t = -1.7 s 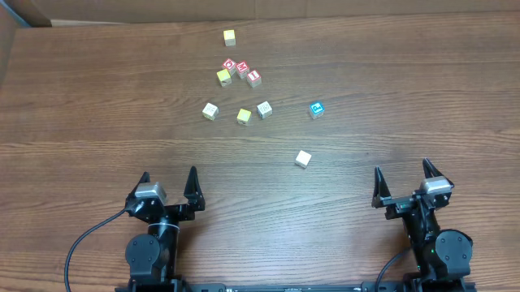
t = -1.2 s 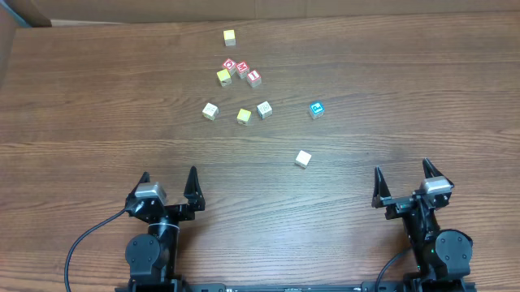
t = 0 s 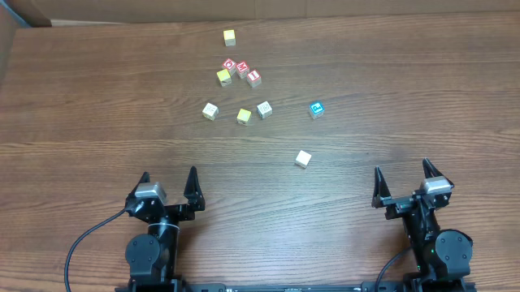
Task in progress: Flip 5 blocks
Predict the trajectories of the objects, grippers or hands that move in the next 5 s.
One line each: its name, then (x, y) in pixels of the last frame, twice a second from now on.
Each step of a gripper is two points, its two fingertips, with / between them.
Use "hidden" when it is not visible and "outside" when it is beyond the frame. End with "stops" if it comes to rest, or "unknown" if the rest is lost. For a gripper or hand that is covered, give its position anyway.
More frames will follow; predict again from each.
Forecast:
robot's left gripper: (145, 175)/(185, 169) (145, 175)/(185, 169) (145, 175)/(185, 169) (145, 175)/(185, 169) (153, 171)/(194, 170) (141, 176)/(194, 194) (88, 249)/(166, 284) (70, 175)/(153, 211) (65, 15)/(147, 35) (146, 45)/(194, 41) (179, 80)/(179, 80)
robot's right gripper: (377, 168)/(421, 160) (377, 168)/(421, 160) (377, 167)/(422, 160) (377, 168)/(422, 160) (372, 169)/(415, 159) (382, 182)/(429, 159) (435, 251)/(503, 213) (488, 256)/outside (444, 53)/(514, 35) (362, 44)/(405, 47) (342, 67)/(342, 67)

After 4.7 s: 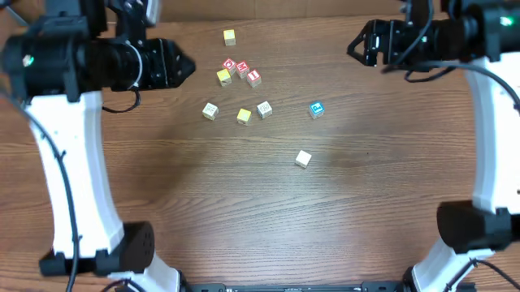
yellow-topped block: (244, 117) (244, 117) (244, 117) (244, 117) (244, 117) (244, 117) (248, 118) (259, 114) hidden hidden (249, 111)
robot's left gripper: (173, 71)/(186, 69) (178, 83)/(178, 83) (146, 90)/(190, 84) stops
robot's right gripper: (349, 53)/(379, 58) (325, 78)/(325, 78) (261, 105)/(297, 109) (238, 116)/(273, 114) (237, 112)/(267, 111) (239, 113)/(259, 112) (253, 113)/(274, 113) (252, 110)/(279, 112) (250, 124)/(262, 124) (262, 113)/(297, 116) (292, 139)/(315, 141)

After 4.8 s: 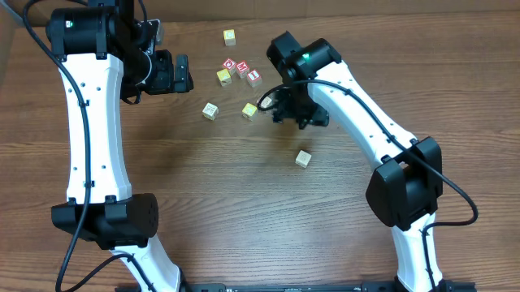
cream wooden block: (303, 159) (303, 159) (302, 151) (301, 157) (301, 194) (301, 202) (298, 200) (295, 199) (292, 197) (292, 199) (289, 201)
robot's right gripper: (284, 122)/(312, 125) (297, 163)/(319, 166) (303, 159)/(308, 160) (287, 145)/(309, 149) (272, 150)/(313, 155) (290, 190)/(319, 190) (293, 206)/(313, 207) (284, 193)/(299, 194) (285, 195)/(304, 195) (284, 197)/(303, 197) (281, 201)/(297, 200)

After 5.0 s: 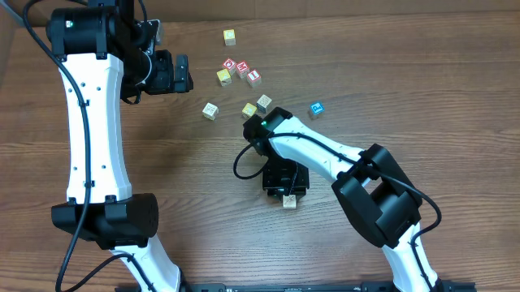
cream wooden block: (289, 201) (286, 200) (287, 203) (287, 204) (286, 205) (283, 207) (280, 205) (282, 204) (284, 189) (285, 177) (290, 172)
robot's right gripper: (281, 201)/(297, 200) (281, 195)/(294, 195) (277, 195)/(298, 195) (282, 201)/(302, 199) (280, 204)/(303, 203) (272, 212)/(293, 210) (272, 205)/(288, 203) (277, 204)/(289, 203) (280, 183)/(291, 183) (282, 172)/(293, 172) (283, 169)/(301, 169)

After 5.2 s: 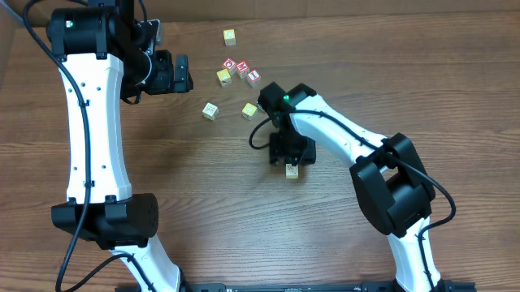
robot's right gripper: (277, 163)/(301, 163) (280, 105)/(316, 100) (305, 95)/(339, 92) (307, 109)/(328, 107) (304, 106)/(315, 104) (281, 100)/(314, 93) (313, 105)/(316, 105) (304, 103)/(328, 100) (312, 117)/(322, 115) (312, 112)/(322, 112) (300, 116)/(310, 115)

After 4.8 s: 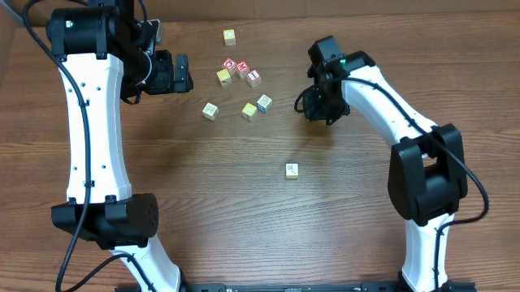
robot's right gripper: (309, 117)/(318, 116) (276, 138)/(287, 137) (255, 172)/(267, 171) (247, 173)/(280, 172) (259, 190)/(259, 190) (261, 188)/(261, 188) (266, 188)/(266, 188) (280, 204)/(281, 204) (275, 196)/(278, 196) (275, 190)/(279, 190) (276, 184)/(280, 184)

